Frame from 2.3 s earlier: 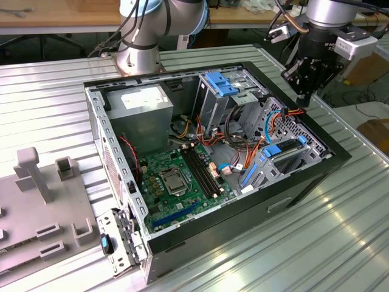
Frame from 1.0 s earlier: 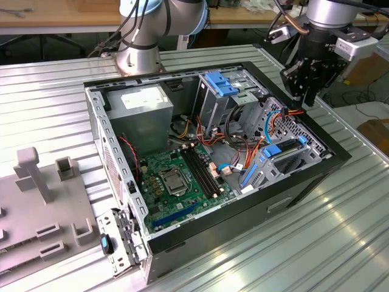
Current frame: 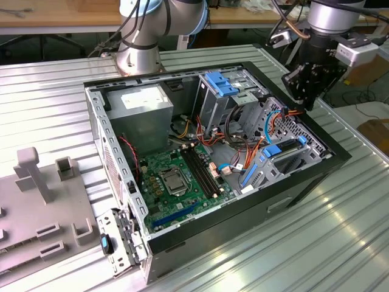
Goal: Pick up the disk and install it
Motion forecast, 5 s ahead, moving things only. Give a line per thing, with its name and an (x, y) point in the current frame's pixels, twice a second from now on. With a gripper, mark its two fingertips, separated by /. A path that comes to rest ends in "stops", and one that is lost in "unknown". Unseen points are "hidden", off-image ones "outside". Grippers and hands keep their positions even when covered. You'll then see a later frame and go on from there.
gripper: (298, 108)/(308, 105) (302, 108)/(305, 107) (303, 107)/(305, 106) (304, 106)/(307, 105) (304, 106)/(307, 105) (302, 109)/(305, 108) (302, 110)/(305, 110) (302, 111)/(305, 111) (302, 112)/(305, 112) stops

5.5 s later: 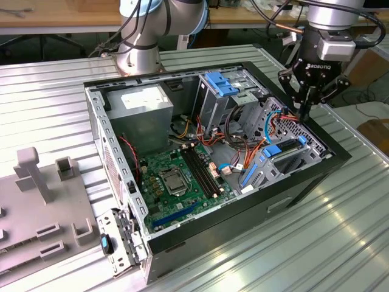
black power connector with red and orange wires: (301, 120) (300, 120) (299, 121) (298, 121) (295, 121) (293, 120) (291, 119) (292, 120) (292, 120) (291, 120) (289, 119)
gripper: (300, 116)/(304, 116) (300, 116)/(303, 117) (299, 116)/(302, 117) (297, 118)/(301, 118) (296, 119)/(299, 120) (292, 117)/(295, 118) stops

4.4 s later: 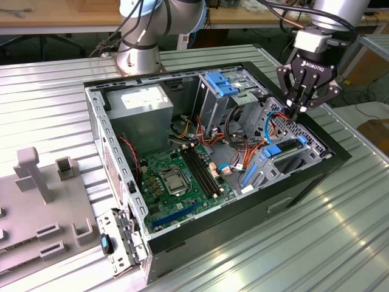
gripper: (292, 116)/(295, 117) (292, 116)/(294, 118) (289, 115)/(292, 117) (291, 116)/(293, 118) (296, 121)/(298, 123) (298, 123)/(301, 125) (299, 123)/(302, 124) (299, 123)/(301, 125) stops

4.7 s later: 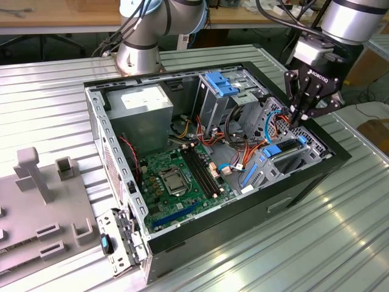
black power connector with red and orange wires: (292, 126) (293, 128) (293, 130) (293, 133) stops
gripper: (295, 122)/(297, 124) (299, 126)/(301, 128) (296, 129)/(298, 131) (296, 129)/(298, 131) stops

